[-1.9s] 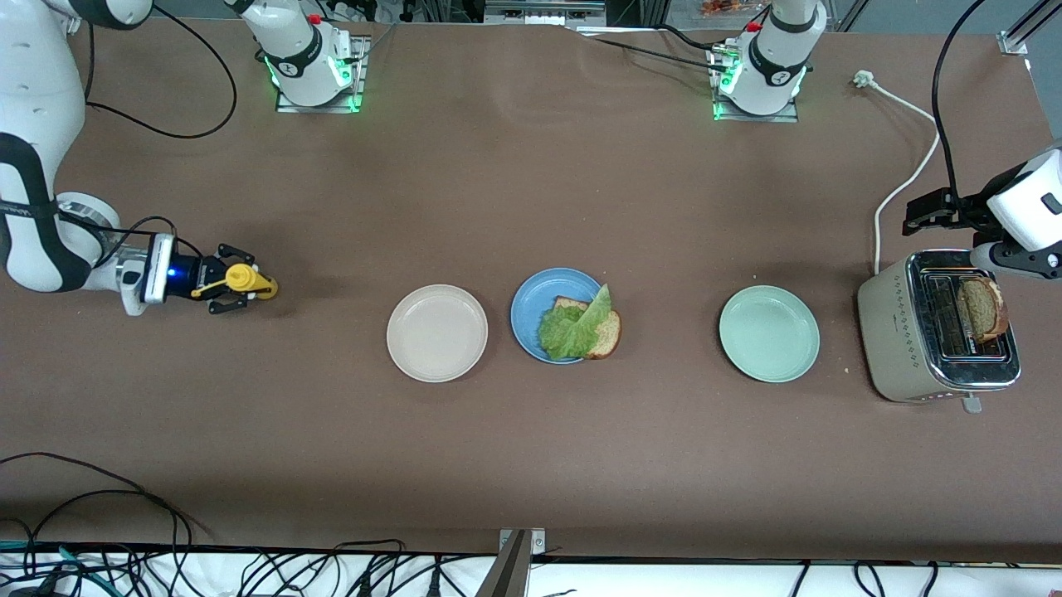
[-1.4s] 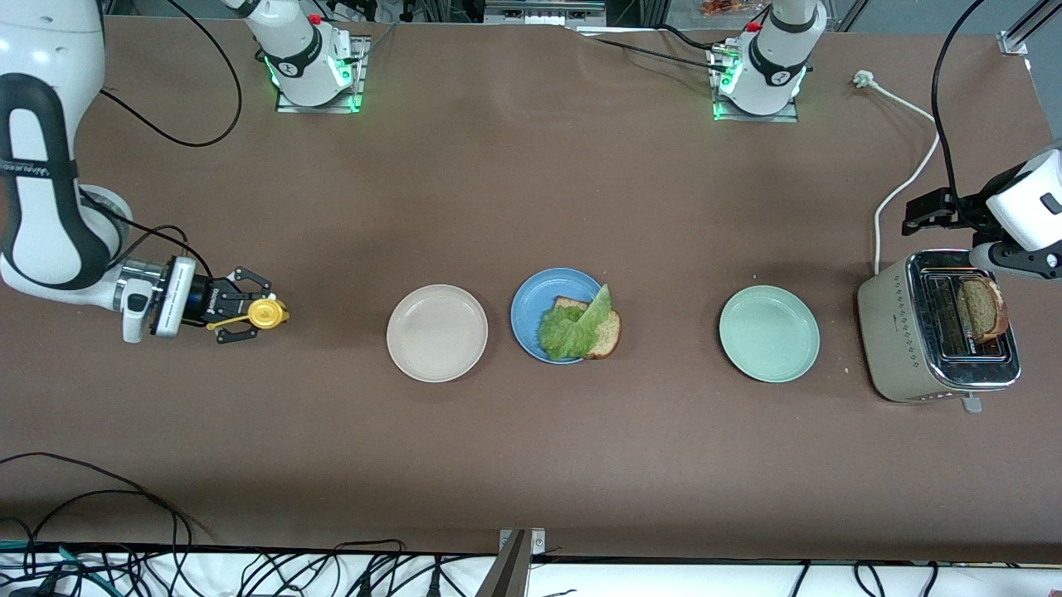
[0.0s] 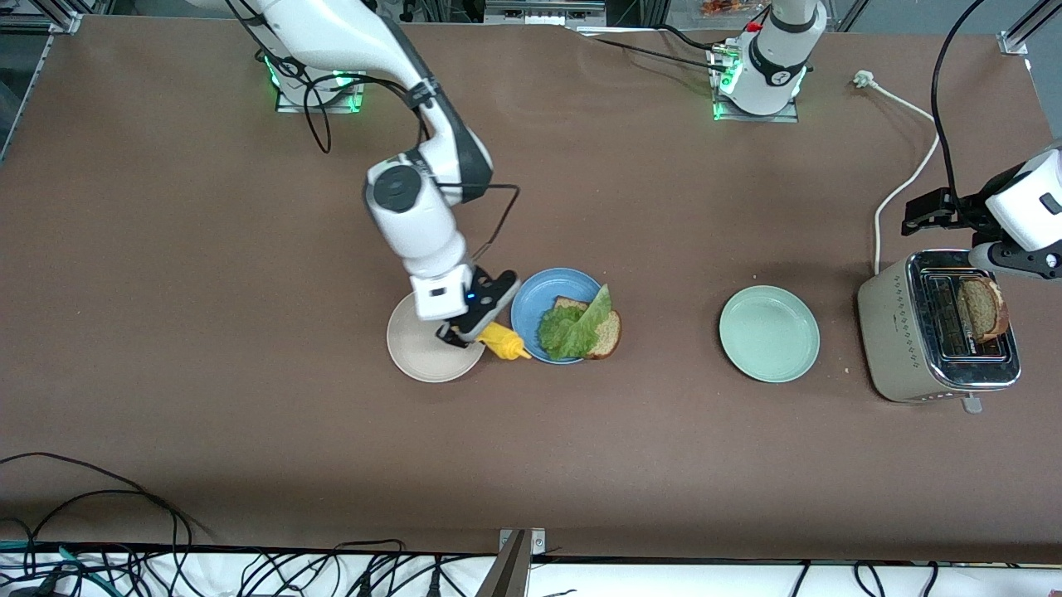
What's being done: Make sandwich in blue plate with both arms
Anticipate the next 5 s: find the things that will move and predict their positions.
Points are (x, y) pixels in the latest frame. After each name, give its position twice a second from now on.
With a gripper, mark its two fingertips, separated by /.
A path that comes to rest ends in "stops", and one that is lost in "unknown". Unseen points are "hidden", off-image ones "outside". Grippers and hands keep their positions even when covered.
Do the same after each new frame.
yellow mustard bottle: (494, 337) (502, 315) (508, 298) (511, 306) (499, 311) (431, 328) (322, 327) (233, 306) (220, 285) (222, 269) (229, 266)
robot's left gripper: (906, 228)/(971, 240) (906, 228)/(971, 240) (906, 228)/(971, 240) (906, 228)/(971, 240) (906, 228)/(971, 240) (916, 231)/(981, 241) (952, 275)/(1010, 277) (974, 290)/(1027, 294) (966, 296)/(998, 298) (983, 300)/(989, 300) (1008, 297)/(1012, 297)
robot's right gripper: (481, 344)/(487, 337) (497, 325)/(503, 318) (492, 308)/(496, 302) (497, 317)/(500, 311) (482, 322)/(486, 316) (414, 336)/(421, 328) (315, 332)/(322, 322) (241, 311)/(245, 301) (222, 284)/(223, 273) (240, 277)/(241, 268) (253, 277)/(254, 269)

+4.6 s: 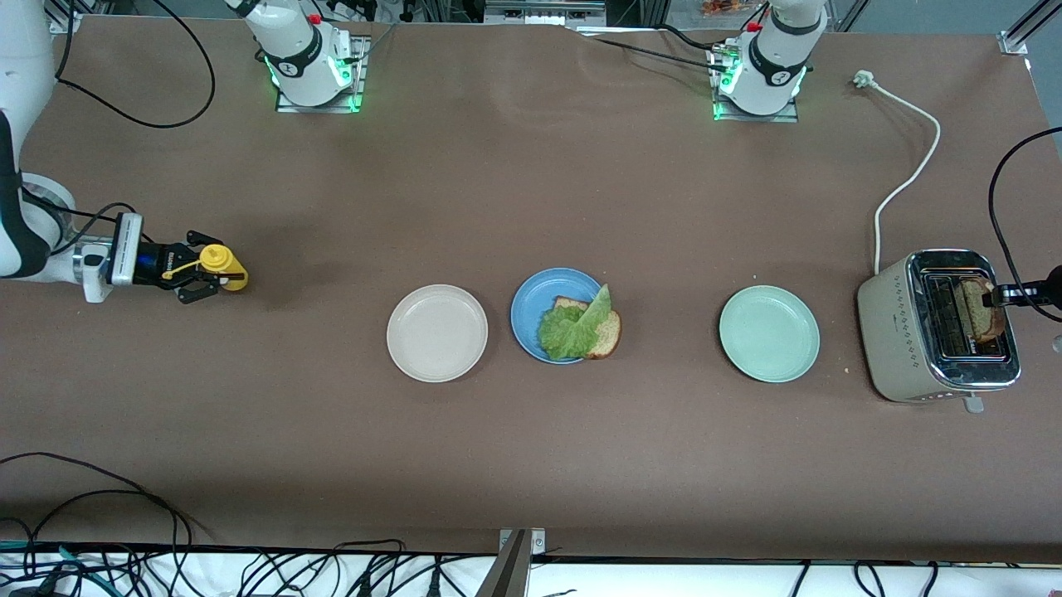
yellow mustard bottle: (222, 265) (231, 267) (236, 264) stops
toasted bread slice: (981, 310) (999, 306) (991, 299) (937, 283) (794, 253) (639, 245) (568, 263) (559, 289) (565, 308) (569, 313) (571, 315)
robot's left gripper: (986, 300)/(992, 300) (1018, 292)/(1023, 292) (1020, 280)/(1025, 280) (970, 259)/(976, 260) (820, 226)/(824, 229) (663, 237)/(665, 240) (591, 256)/(593, 258) (577, 286)/(579, 288) (591, 301)/(592, 303) (592, 302)/(599, 313) (617, 309)/(635, 341)
robot's right gripper: (244, 276)/(245, 267) (254, 277)/(255, 269) (258, 273)/(260, 265) (265, 271)/(266, 263) (266, 272)/(267, 266) (260, 284)/(264, 254) (251, 290)/(257, 252) (233, 289)/(241, 248) (203, 280)/(211, 240) (160, 272)/(166, 231) (111, 267)/(115, 219)

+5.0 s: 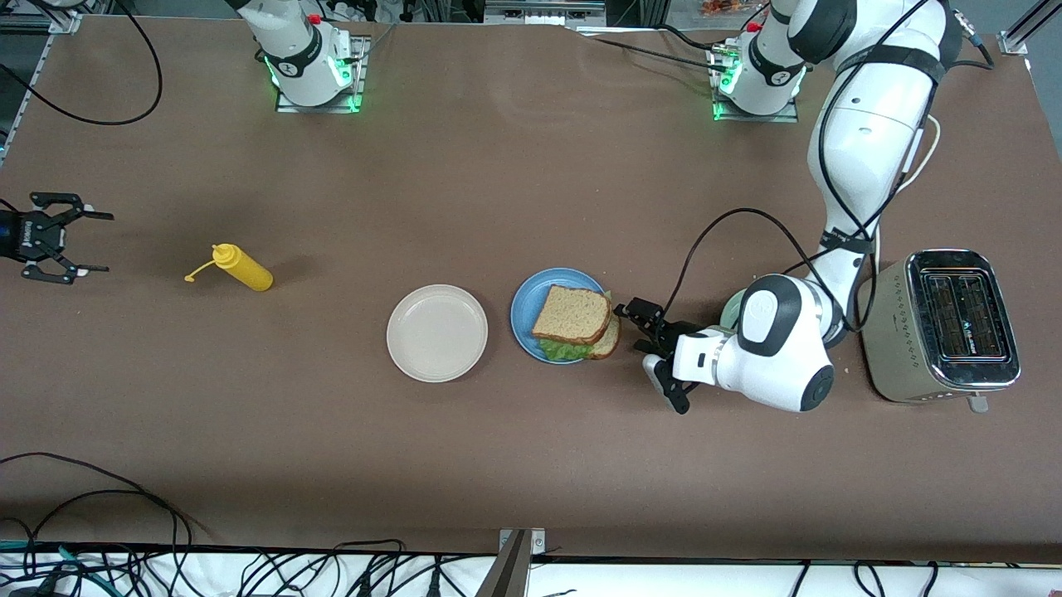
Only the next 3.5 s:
robot's left gripper: (616, 309)/(635, 341) (645, 312)/(666, 350) (699, 294)/(727, 336) (794, 231)/(846, 270) (849, 220)/(913, 243) (897, 217)/(968, 224) (893, 205)/(963, 211) (886, 194)/(955, 198)
robot's right gripper: (111, 267)/(115, 219) (99, 265)/(102, 210) (97, 281)/(122, 231) (67, 288)/(123, 261) (79, 275)/(144, 269) (76, 243)/(141, 244) (56, 186)/(123, 190) (54, 188)/(120, 192)

